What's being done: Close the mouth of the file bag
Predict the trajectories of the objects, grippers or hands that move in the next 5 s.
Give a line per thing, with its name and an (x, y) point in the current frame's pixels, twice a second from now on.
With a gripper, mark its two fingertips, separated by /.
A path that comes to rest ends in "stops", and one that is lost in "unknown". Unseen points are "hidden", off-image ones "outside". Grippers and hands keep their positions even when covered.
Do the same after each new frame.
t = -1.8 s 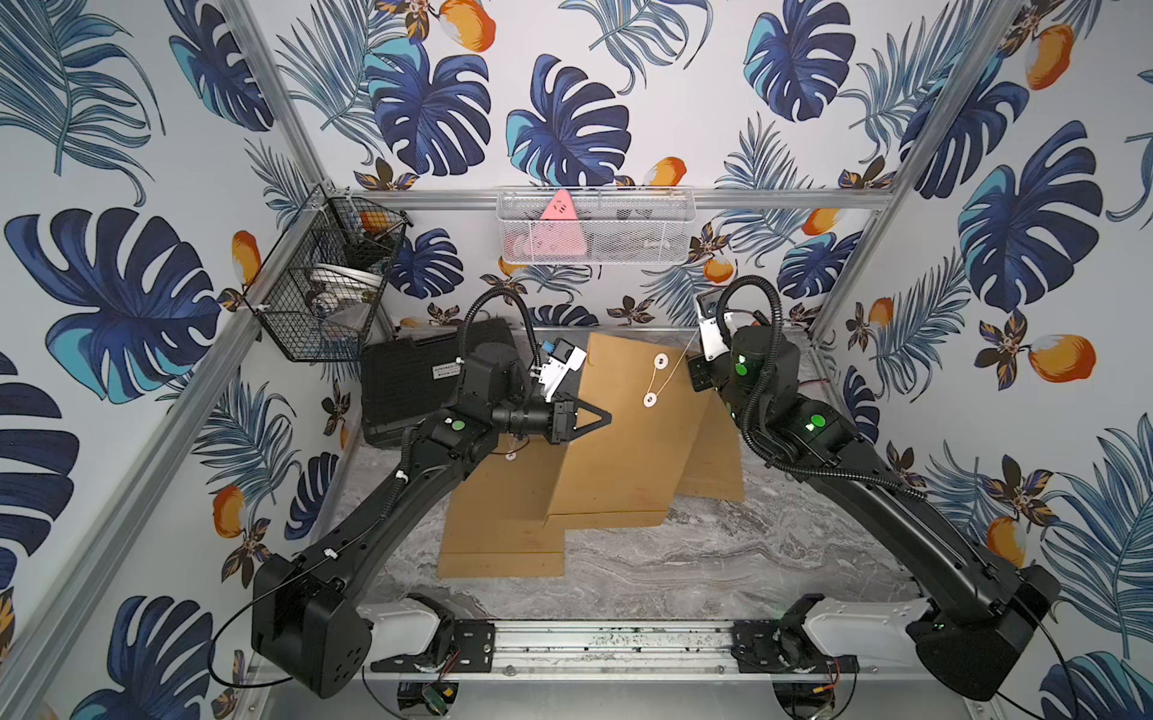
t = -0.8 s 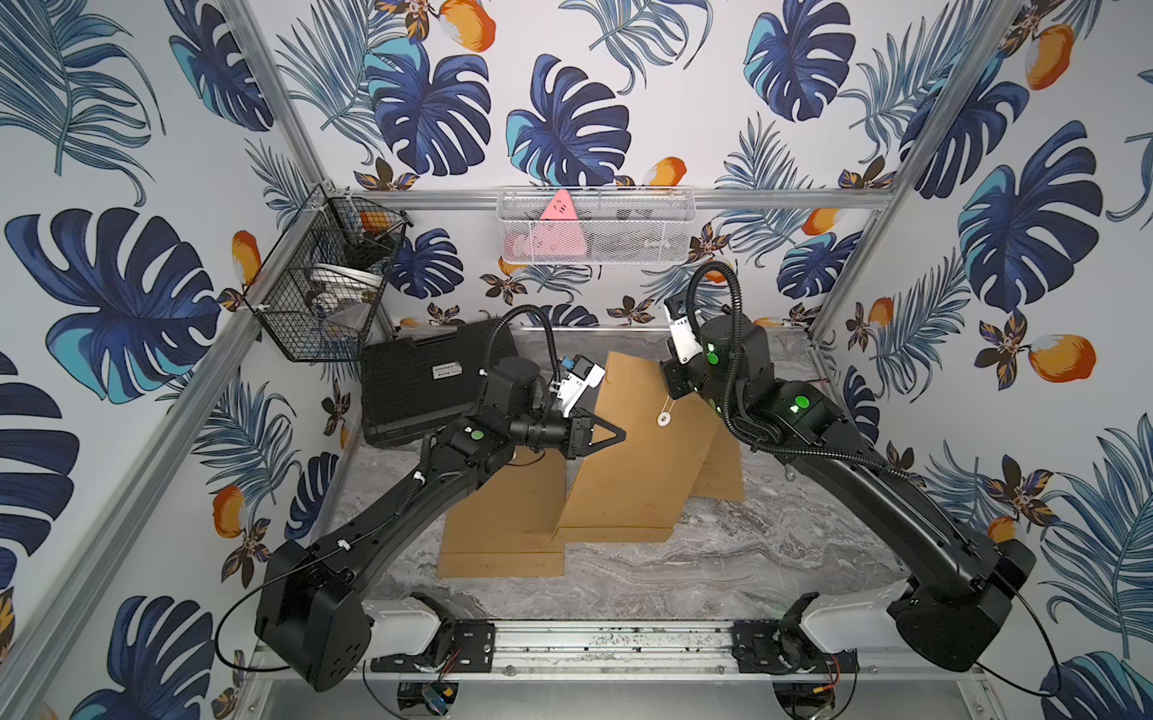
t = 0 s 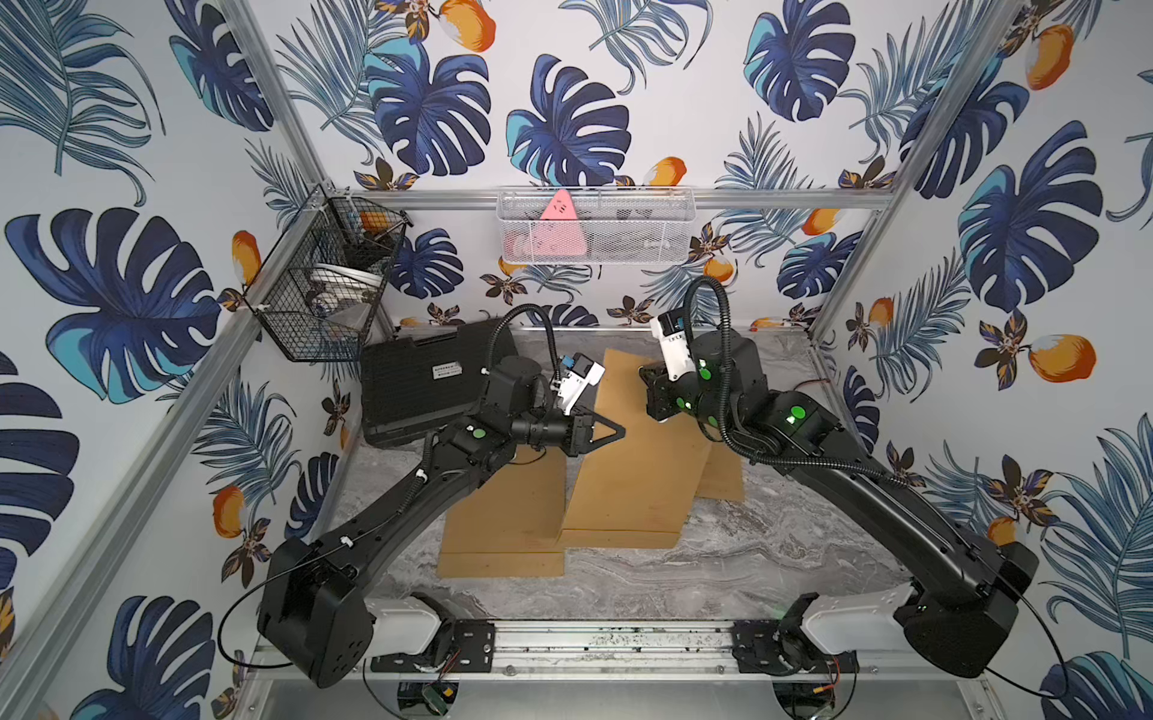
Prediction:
robot's right gripper: (641, 371)/(642, 371) (655, 386)/(656, 386) (664, 401)/(664, 400) (673, 406)/(674, 406) (685, 399)/(686, 399) (706, 385)/(706, 385) (702, 369)/(703, 369) (678, 372)/(679, 372) (667, 386)/(668, 386) (666, 402)/(667, 402) (675, 405)/(675, 405)

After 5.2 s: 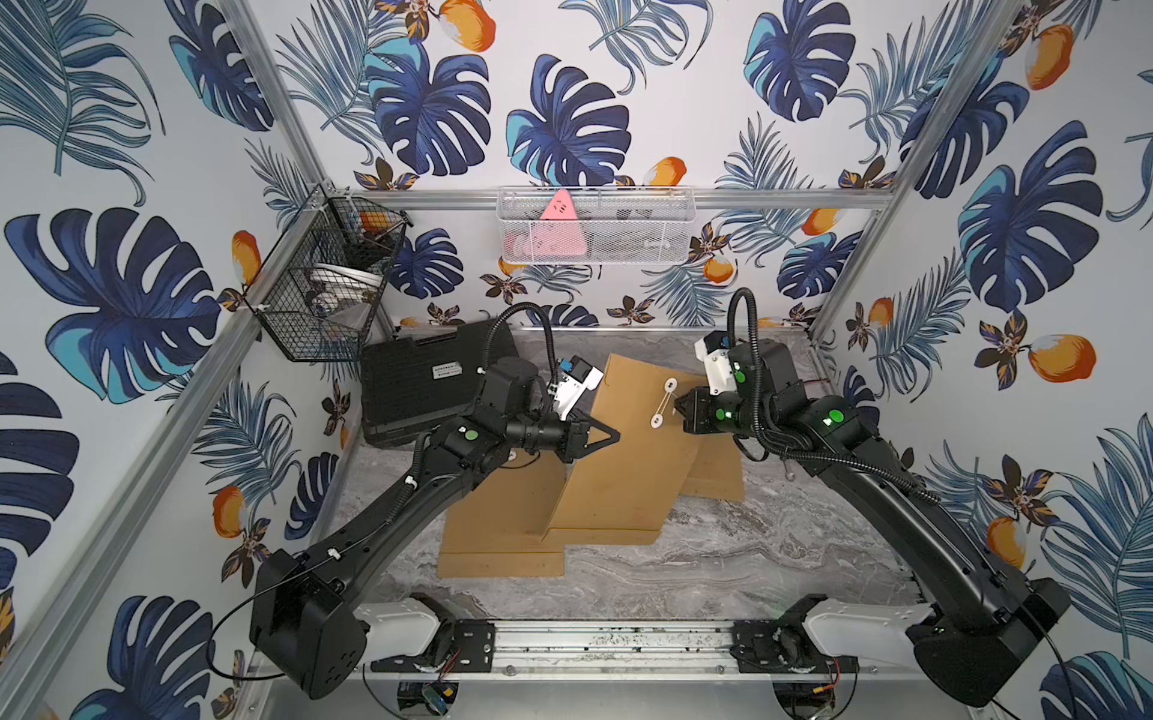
brown string-tie file bag: (632, 450) (626, 431) (635, 410) (658, 404) (743, 395) (746, 390) (717, 411) (665, 458) (616, 492) (599, 503) (603, 505)
brown string-tie file bag: (506, 499) (506, 499) (506, 499) (506, 499) (506, 499) (506, 499) (506, 499) (506, 499) (495, 503) (485, 508) (485, 508)
robot's left gripper: (618, 436)/(619, 436) (606, 418)/(607, 419) (605, 391)/(606, 391) (589, 390)/(601, 388) (620, 447)/(637, 450) (646, 463)/(663, 467) (635, 465)/(651, 467) (566, 482)/(581, 481) (565, 463)/(581, 462) (581, 451)/(597, 451) (629, 440)/(644, 442)
robot's right gripper: (678, 404)/(678, 404) (691, 428)/(721, 431) (668, 434)/(683, 437) (696, 411)/(697, 412) (763, 392)/(764, 393) (763, 382)/(764, 382) (748, 384)/(749, 385) (673, 451)/(674, 451) (643, 487)/(644, 487) (634, 484)/(658, 496) (702, 423)/(726, 439)

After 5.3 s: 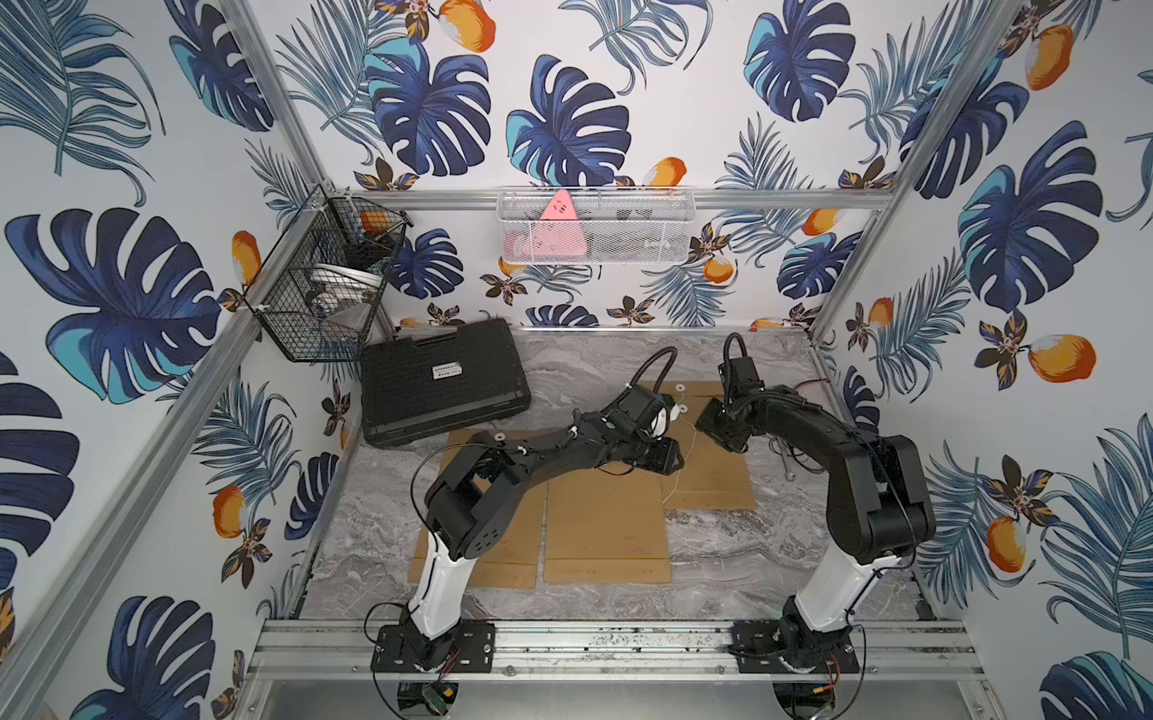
brown string-tie file bag: (688, 445) (688, 445) (692, 446) (688, 449) (678, 452) (680, 449) (705, 423) (721, 409) (712, 416) (697, 416) (677, 396)
robot's left gripper: (667, 460)/(682, 464) (687, 478)/(701, 482) (706, 490)/(718, 495) (707, 493)/(716, 498) (711, 495)/(719, 499) (709, 490)/(722, 495) (647, 422)/(663, 418) (653, 452)/(666, 435) (661, 438)/(668, 426) (661, 406)/(664, 401) (643, 379)/(644, 378)
robot's right gripper: (699, 427)/(715, 439) (728, 464)/(757, 487) (738, 496)/(761, 526) (744, 473)/(755, 501) (738, 466)/(746, 487) (743, 472)/(744, 473) (776, 412)/(776, 413) (772, 405)/(772, 406) (769, 417)/(769, 418) (762, 434)/(762, 435) (739, 438)/(744, 461)

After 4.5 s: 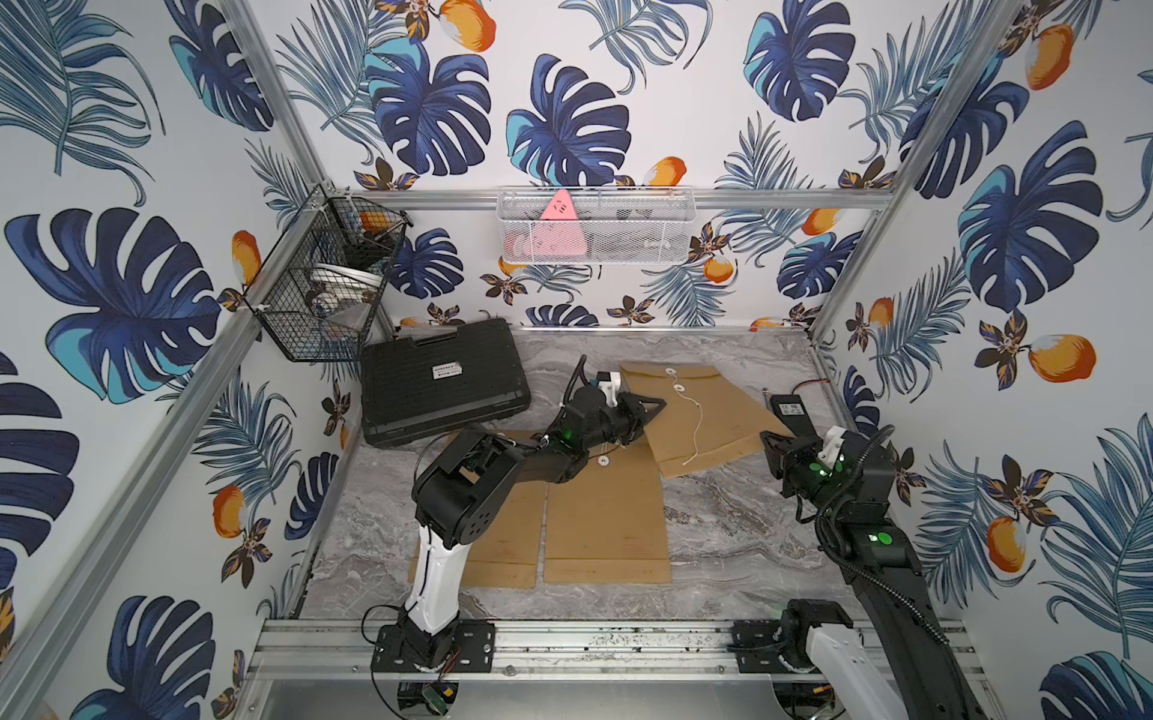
brown string-tie file bag: (697, 416) (677, 396) (665, 398) (665, 401) (665, 404) (657, 392) (632, 355) (658, 351) (663, 342) stops
robot's left gripper: (661, 406)/(664, 401) (643, 379)/(644, 378) (638, 386)/(638, 386) (639, 384)/(639, 384) (628, 362)/(631, 363) (631, 358)/(631, 358) (608, 332)/(609, 332) (640, 334)/(641, 335) (645, 327)/(647, 328) (645, 320)/(646, 321) (644, 314)/(645, 315)
robot's right gripper: (762, 434)/(762, 435) (739, 438)/(744, 461) (720, 388)/(730, 410) (711, 381)/(711, 383) (713, 379)/(713, 379) (702, 376)/(702, 377) (725, 387)/(733, 397) (634, 417)/(644, 425) (633, 400)/(643, 403) (644, 405)/(659, 404) (655, 416)/(670, 413)

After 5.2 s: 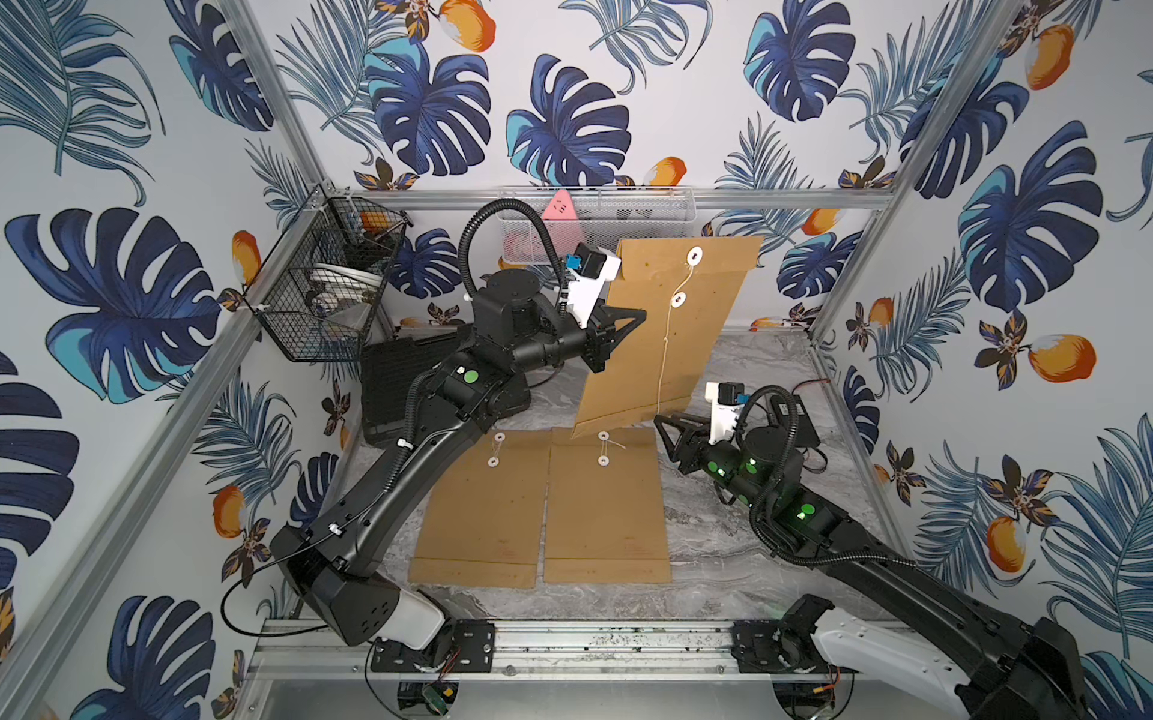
brown string-tie file bag: (661, 333) (661, 335) (661, 335) (657, 339) (652, 344) (643, 348) (632, 357) (625, 376) (622, 398) (628, 423) (641, 453)
robot's left gripper: (644, 313)/(645, 314) (644, 319)/(645, 320) (644, 321)/(645, 322) (634, 318)/(635, 319) (631, 323)/(632, 324) (622, 330)/(623, 331) (607, 337)/(607, 338) (602, 351)/(602, 351) (600, 374)/(600, 374) (613, 402)/(614, 402) (634, 432)/(634, 433)
robot's right gripper: (656, 418)/(672, 415) (648, 400)/(664, 397) (649, 390)/(657, 389) (639, 405)/(640, 405) (616, 428)/(617, 427) (625, 426)/(625, 426) (676, 402)/(676, 402) (707, 383)/(708, 383) (732, 359)/(733, 359) (722, 333)/(723, 333) (707, 331)/(707, 331)

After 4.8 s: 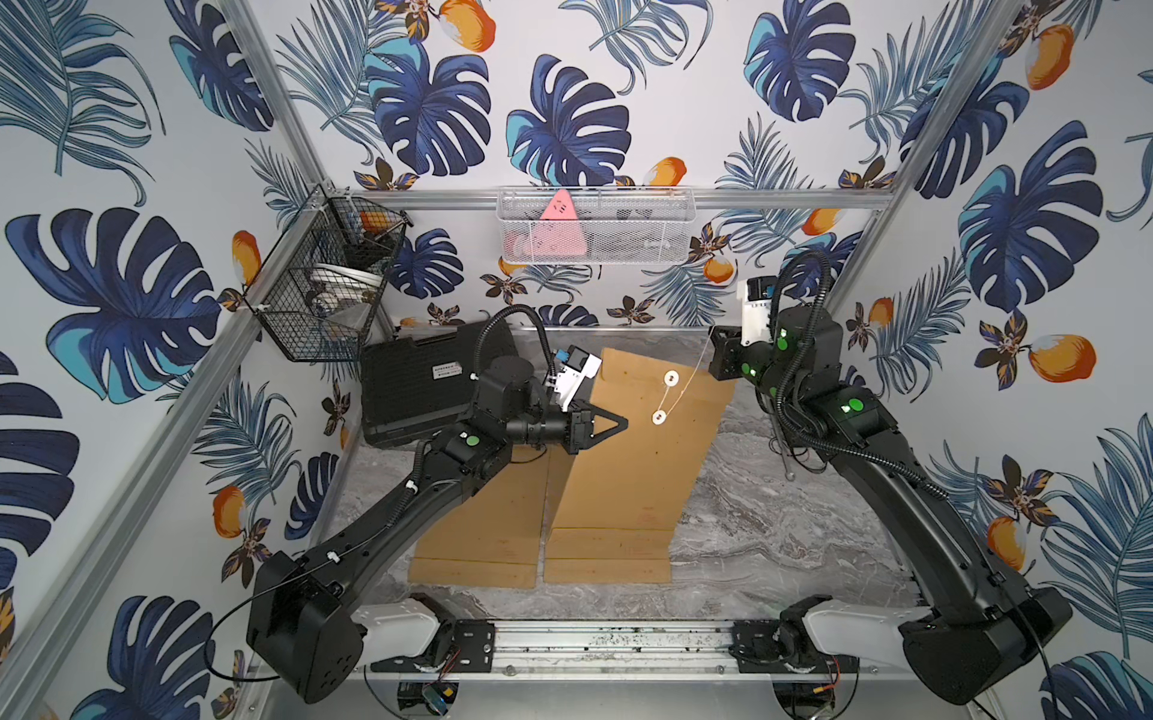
brown string-tie file bag: (638, 445) (649, 470) (650, 471) (642, 467) (642, 469) (645, 474) (645, 475) (639, 468) (633, 461) (627, 455) (619, 446)
robot's left gripper: (627, 424)/(627, 424) (642, 441)/(642, 442) (642, 442)/(643, 443) (633, 442)/(634, 442) (634, 443)/(634, 444) (638, 447)/(639, 448) (639, 447)/(640, 448) (635, 443)/(636, 443) (627, 435)/(627, 435) (620, 431)/(621, 432) (614, 419)/(614, 419)
robot's right gripper: (711, 330)/(712, 329) (702, 333)/(703, 332) (677, 346)/(677, 346) (686, 349)/(687, 348) (713, 351)/(714, 351) (696, 345)/(697, 345) (667, 349)/(668, 348) (651, 356)/(652, 356) (656, 347)/(657, 347) (645, 368)/(646, 367) (638, 389)/(639, 389)

